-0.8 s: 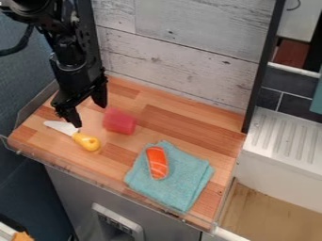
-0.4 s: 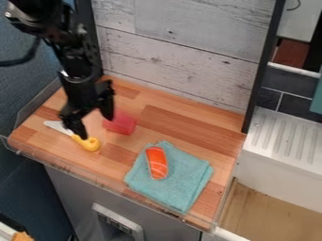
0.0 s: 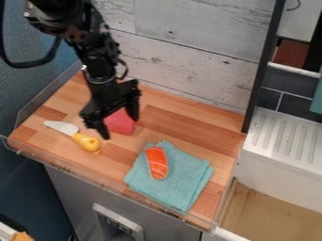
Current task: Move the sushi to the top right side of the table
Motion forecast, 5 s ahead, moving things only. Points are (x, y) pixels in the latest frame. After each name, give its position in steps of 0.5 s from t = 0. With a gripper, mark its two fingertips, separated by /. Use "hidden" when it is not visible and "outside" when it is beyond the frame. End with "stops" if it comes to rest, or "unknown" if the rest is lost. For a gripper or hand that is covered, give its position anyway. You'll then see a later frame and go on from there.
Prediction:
orange salmon sushi: (157, 163) (157, 163) (157, 163) (160, 163) (160, 158) (170, 137) (188, 120) (200, 127) (203, 129) (205, 130) (206, 130)
black robot gripper: (107, 139)/(135, 120) (126, 151)/(157, 136) (146, 163)/(179, 151) (148, 168)/(173, 161) (148, 164)/(171, 158) (158, 143)/(182, 138) (177, 124)/(200, 122) (190, 129)/(213, 130) (193, 132)/(215, 133) (190, 133)/(218, 135) (187, 130)/(220, 132)

